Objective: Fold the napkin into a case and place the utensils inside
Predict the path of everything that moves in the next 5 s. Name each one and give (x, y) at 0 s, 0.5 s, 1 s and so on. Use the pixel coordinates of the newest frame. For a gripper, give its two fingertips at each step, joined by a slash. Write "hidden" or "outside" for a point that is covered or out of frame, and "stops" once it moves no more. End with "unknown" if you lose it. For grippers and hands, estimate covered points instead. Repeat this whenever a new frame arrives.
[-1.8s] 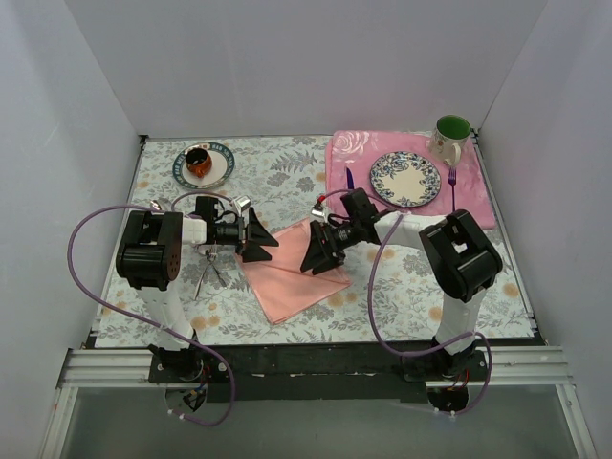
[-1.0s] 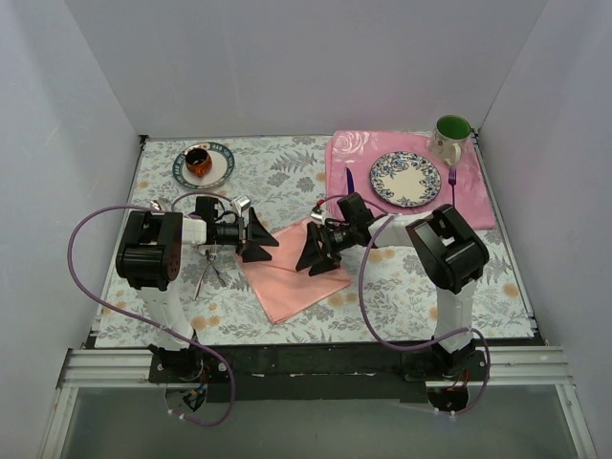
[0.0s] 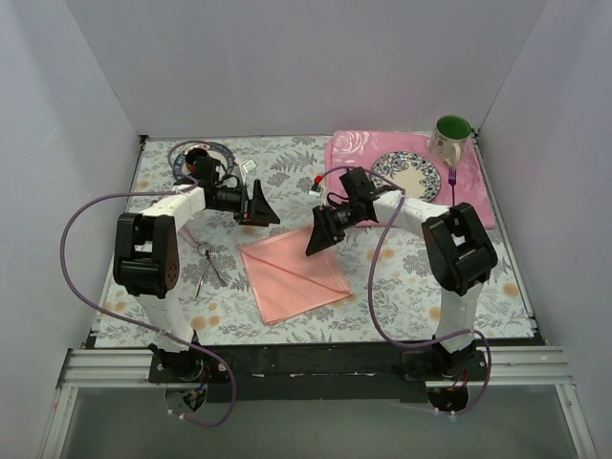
salmon pink napkin: (293, 273) (294, 275) (296, 281) (296, 282) (296, 282) (296, 282) (296, 282) (296, 282) (296, 284) stops
robot's left gripper: (269, 225)/(281, 221) (251, 229)/(263, 226) (244, 233)/(256, 232) (243, 240)/(254, 240) (245, 244)/(256, 244) (250, 248)/(256, 248) stops
robot's right gripper: (305, 254)/(309, 253) (320, 283)/(321, 283) (308, 299)/(309, 299) (307, 248)/(309, 246) (317, 244)/(321, 241) (317, 229)/(329, 219) (317, 234)/(329, 223) (317, 234)/(325, 225) (317, 238)/(324, 230) (319, 242)/(322, 239) (315, 244)/(319, 239)

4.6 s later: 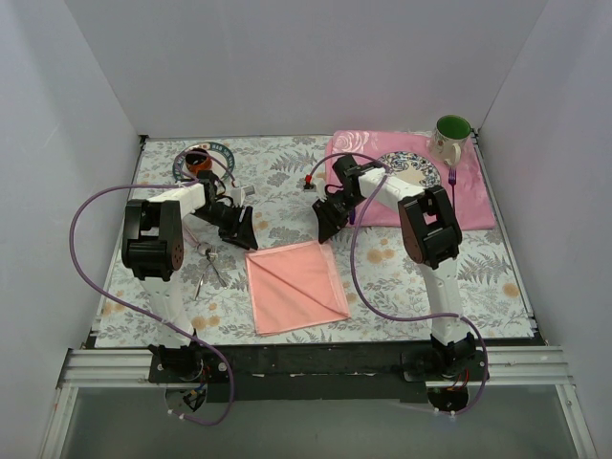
salmon pink napkin: (295, 287) (295, 288) (294, 290) (294, 292) (295, 291) (298, 290) (301, 290) (296, 259) (277, 178) (280, 202) (284, 233)
robot's left gripper: (250, 248)/(258, 248) (251, 248)/(259, 248) (251, 248)/(258, 247) (248, 253)/(256, 252) (249, 257)/(254, 256) (250, 261)/(255, 260) (252, 264)/(253, 264) (247, 229)/(248, 229) (230, 153)/(232, 154) (237, 217)/(239, 219) (252, 264)/(252, 266)
robot's right gripper: (319, 242)/(321, 240) (314, 243)/(318, 238) (315, 245)/(316, 244) (316, 248)/(316, 248) (314, 245)/(314, 245) (314, 241)/(314, 241) (313, 239)/(313, 239) (311, 210)/(311, 210) (306, 143)/(306, 143) (309, 211)/(309, 211) (315, 252)/(315, 252)

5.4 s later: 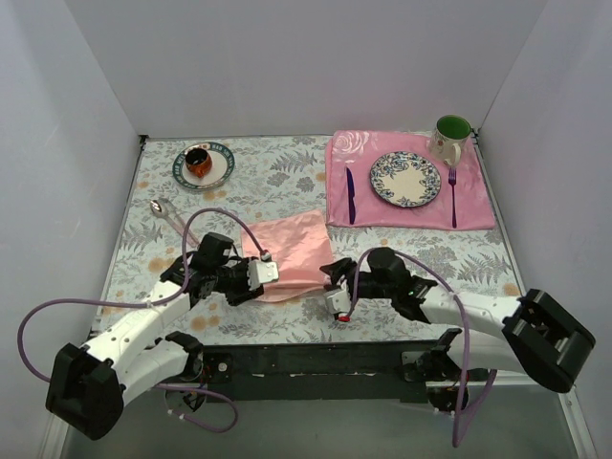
salmon pink napkin: (287, 256) (288, 260) (288, 261) (288, 262) (287, 261) (286, 261) (286, 262) (286, 263) (285, 267) (284, 272) (282, 273)
robot's left gripper: (255, 282)/(258, 297) (259, 261)/(266, 272) (253, 288)/(255, 292) (249, 285)/(252, 291) (273, 285)/(276, 295) (276, 303)/(277, 306) (276, 298)/(278, 310) (274, 297)/(276, 312) (274, 298)/(275, 302) (272, 311)/(272, 314) (275, 261)/(284, 282)
robot's right gripper: (324, 287)/(320, 269) (305, 246)/(306, 224) (321, 269)/(321, 268) (324, 287)/(325, 285) (334, 290)/(336, 289) (335, 287)/(338, 286) (329, 277)/(331, 276) (313, 271)/(314, 271) (313, 280)/(314, 280) (314, 285)/(315, 284) (304, 218)/(313, 211)

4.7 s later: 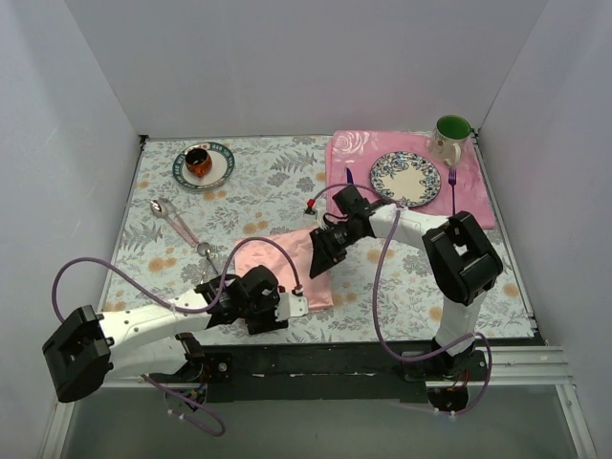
robot's left gripper: (270, 309)/(272, 326) (255, 237)/(268, 248) (223, 237)/(236, 236) (226, 242)/(239, 241) (243, 242)/(252, 241) (260, 251)/(269, 252) (265, 252)/(272, 257) (271, 255)/(278, 265) (265, 250)/(277, 265) (253, 240)/(264, 247) (240, 237)/(254, 242)
robot's right gripper: (310, 276)/(314, 273) (308, 213)/(319, 206) (311, 226)/(319, 221) (315, 232)/(315, 232) (315, 236)/(315, 236) stops

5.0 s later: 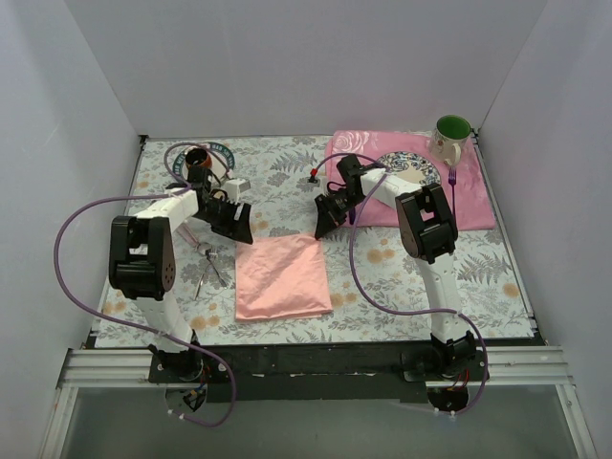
robot's left gripper: (239, 237)/(253, 242) (243, 242)/(255, 243) (260, 247)/(269, 249) (263, 240)/(274, 244) (261, 246)/(271, 249) (249, 240)/(258, 243) (245, 235)/(256, 238) (247, 236)/(256, 241) (254, 242)/(259, 245) (253, 242)/(257, 244) (252, 239)/(254, 241)

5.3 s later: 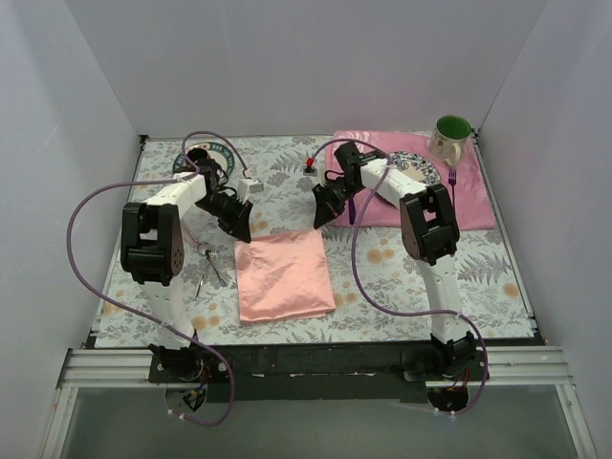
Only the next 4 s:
robot's left gripper: (250, 240)/(251, 241) (250, 249)/(252, 251) (249, 248)/(251, 250) (249, 225)/(250, 227) (249, 237)/(250, 239) (252, 254)/(253, 257) (252, 261)/(256, 270) (251, 262)/(256, 273) (246, 231)/(256, 239)
robot's right gripper: (314, 227)/(314, 227) (314, 235)/(314, 235) (315, 237)/(315, 237) (313, 212)/(313, 212) (317, 232)/(317, 232) (319, 240)/(319, 240) (318, 248)/(319, 246) (316, 249)/(317, 243) (307, 233)/(309, 229)

